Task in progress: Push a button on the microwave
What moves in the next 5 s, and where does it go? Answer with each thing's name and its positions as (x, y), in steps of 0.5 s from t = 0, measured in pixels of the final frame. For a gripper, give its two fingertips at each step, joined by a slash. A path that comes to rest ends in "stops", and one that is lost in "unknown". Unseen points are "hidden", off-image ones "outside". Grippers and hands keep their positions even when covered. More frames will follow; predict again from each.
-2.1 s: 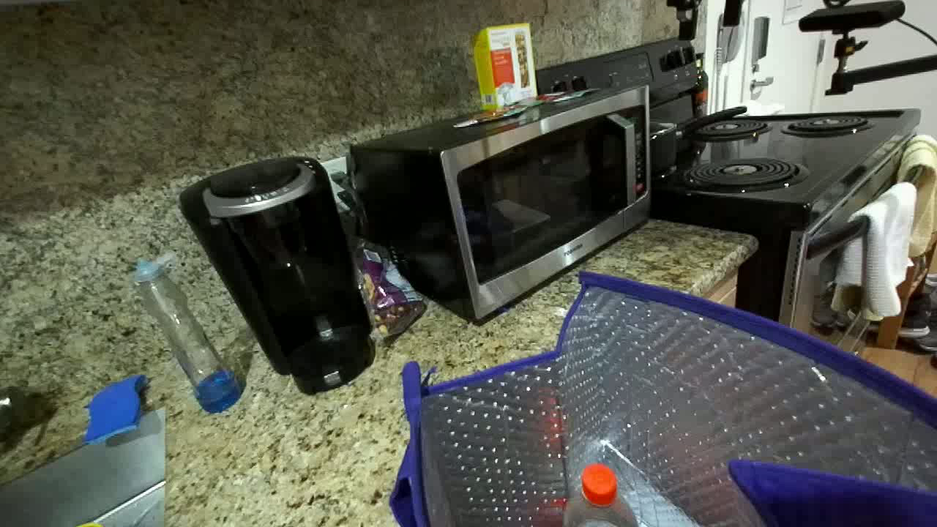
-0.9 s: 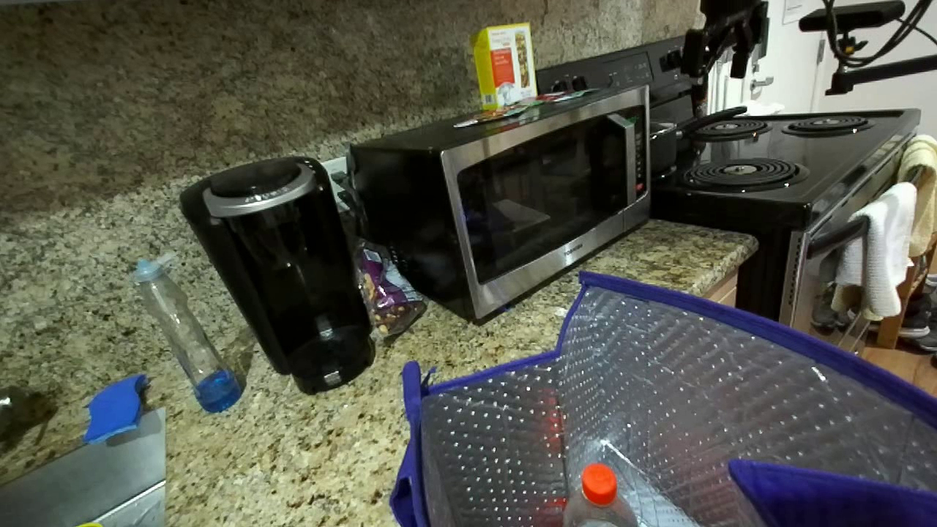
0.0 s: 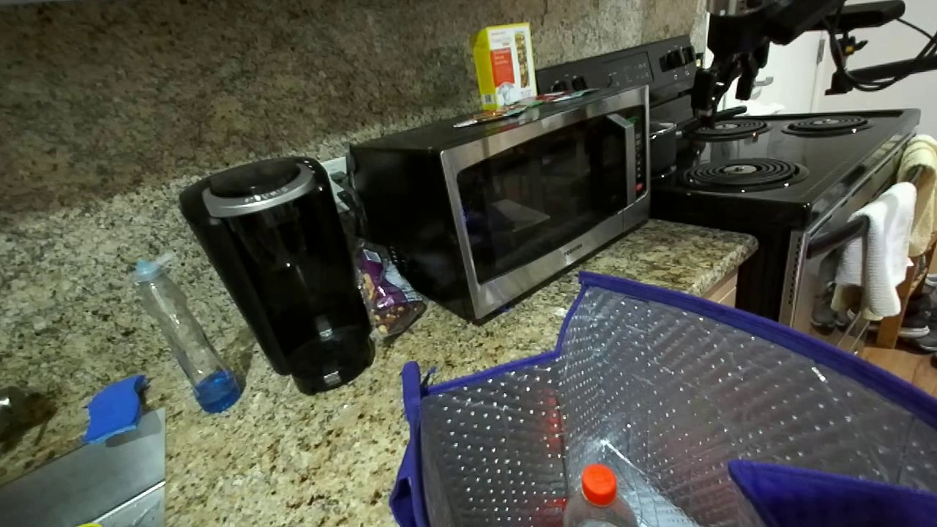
gripper: (743, 99)/(710, 125) (708, 134)/(689, 153) (701, 159)/(694, 164) (690, 168)/(689, 169) (718, 164)/(716, 165) (712, 176)/(711, 177) (711, 176)/(709, 177) (689, 199)/(688, 200) (672, 201)/(671, 202) (654, 201)/(653, 203) (651, 200)/(651, 201)

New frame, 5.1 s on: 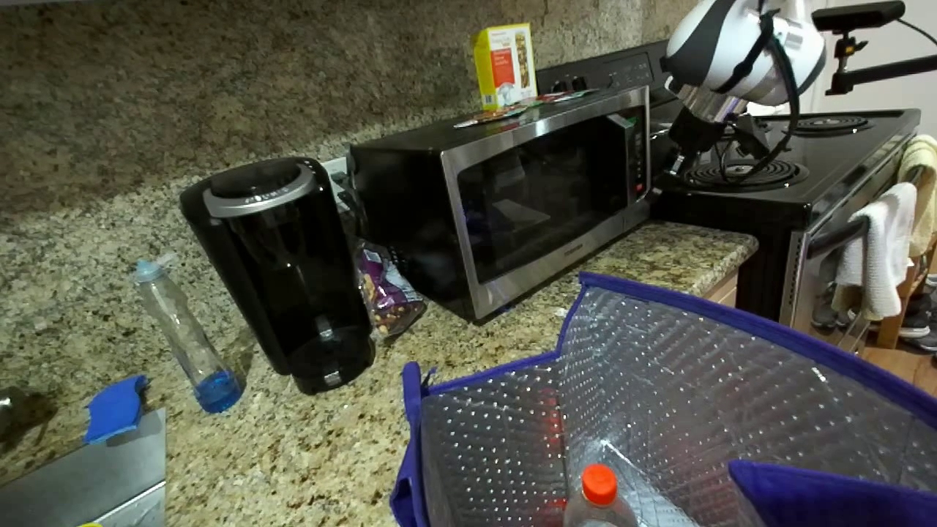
gripper: (650, 200)/(650, 201) (644, 197)/(644, 198) (634, 199)/(634, 200) (633, 177)/(632, 179) (671, 194)/(671, 196) (670, 232)/(670, 234) (647, 210)/(647, 212) (634, 205)/(634, 207) (634, 202)/(633, 204) (632, 194)/(632, 196) (631, 192)/(630, 194)

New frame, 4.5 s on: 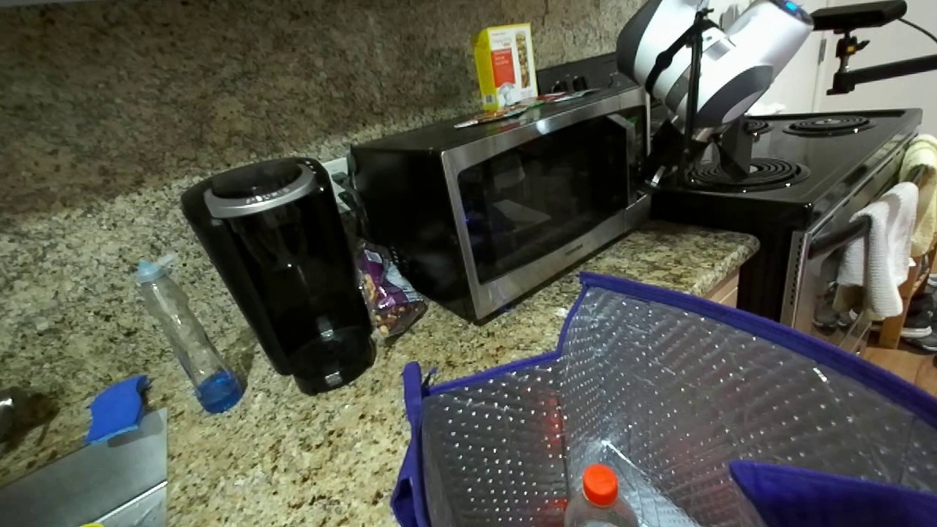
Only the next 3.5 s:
gripper: (632, 194)/(631, 196) (631, 192)/(630, 193) (630, 177)/(629, 179) (639, 200)/(638, 201) (665, 245)/(664, 247) (676, 248)/(675, 249) (682, 247)/(681, 249) (650, 199)/(648, 200)

